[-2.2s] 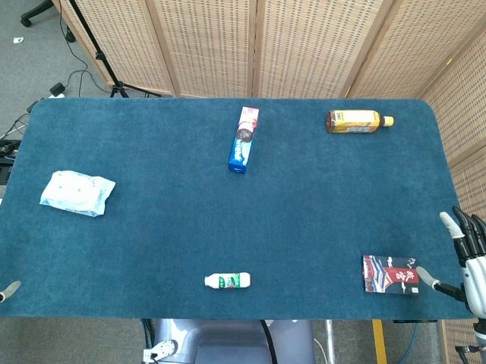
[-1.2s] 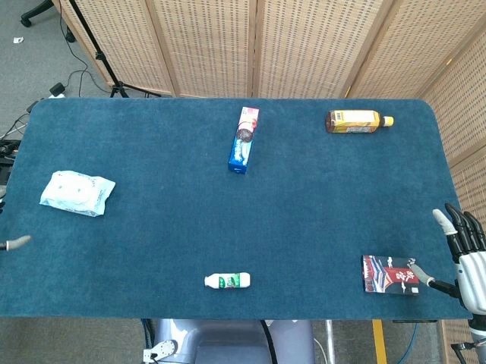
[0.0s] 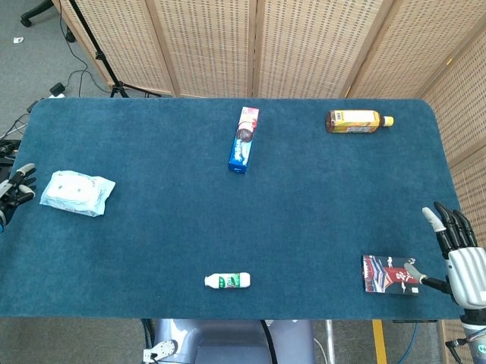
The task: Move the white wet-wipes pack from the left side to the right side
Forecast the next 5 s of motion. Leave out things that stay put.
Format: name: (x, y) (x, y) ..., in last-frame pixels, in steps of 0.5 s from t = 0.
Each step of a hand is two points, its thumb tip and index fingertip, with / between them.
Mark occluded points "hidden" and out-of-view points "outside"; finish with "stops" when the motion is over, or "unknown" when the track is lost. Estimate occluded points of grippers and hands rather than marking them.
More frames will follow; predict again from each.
white wet-wipes pack: (77, 193) (95, 196) (116, 199) (153, 210) (160, 214) (161, 214) (169, 215) (182, 221) (193, 225) (199, 227) (199, 227)
left robot hand: (21, 187)/(33, 165) (49, 189)/(64, 167) (80, 192)/(97, 170) (122, 193)/(141, 171) (127, 200)/(144, 176) (114, 208)/(128, 182) (135, 207)/(147, 183) (162, 206)/(175, 181) (183, 205)/(197, 181) (167, 197)/(181, 170) (110, 201)/(111, 158)
right robot hand: (406, 264)/(424, 209) (406, 264)/(425, 208) (407, 264)/(426, 208) (409, 262)/(431, 207) (408, 263)/(430, 207) (407, 264)/(427, 207) (407, 263)/(426, 207) (407, 263)/(426, 207) (407, 262)/(427, 206) (405, 262)/(425, 207) (397, 262)/(410, 207)

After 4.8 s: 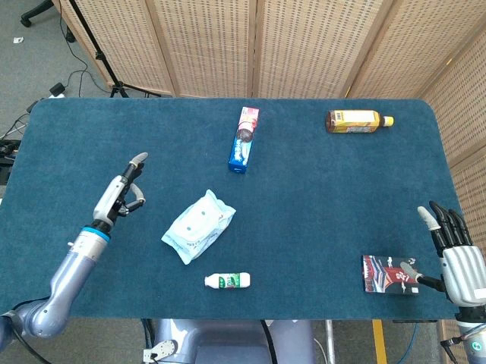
white wet-wipes pack: (199, 227) (199, 227) (199, 227) (199, 227) (199, 227) (199, 227) (206, 225) (242, 215) (289, 215) (329, 221) (353, 221)
left robot hand: (133, 186)/(147, 155) (76, 223)/(58, 164) (34, 250)/(7, 190) (38, 252)/(13, 191) (40, 248)/(17, 189) (44, 246)/(22, 187) (48, 246)/(28, 188) (53, 248)/(35, 190) (56, 250)/(40, 191) (60, 252)/(45, 193) (65, 254)/(52, 195)
right robot hand: (402, 263)/(419, 208) (389, 260)/(396, 206) (323, 254)/(298, 218) (212, 248)/(197, 240) (178, 244)/(159, 227) (168, 242)/(151, 229) (181, 240)/(165, 231) (220, 224)/(205, 213) (268, 212)/(256, 198) (311, 205)/(303, 187) (353, 195)/(342, 177)

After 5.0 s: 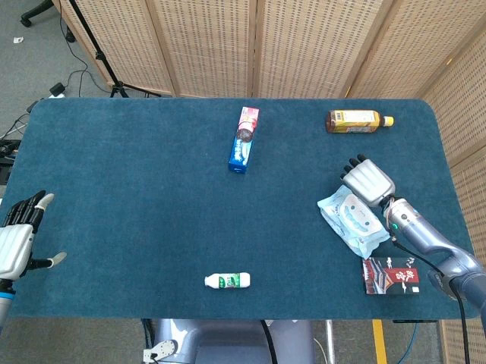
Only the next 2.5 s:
white wet-wipes pack: (353, 221) (353, 221) (353, 221) (359, 218) (370, 213) (374, 212)
right robot hand: (353, 195)/(342, 177) (343, 221)/(324, 205) (339, 244)/(321, 234) (347, 236)/(331, 223) (358, 224)/(344, 209) (360, 222)/(344, 207)

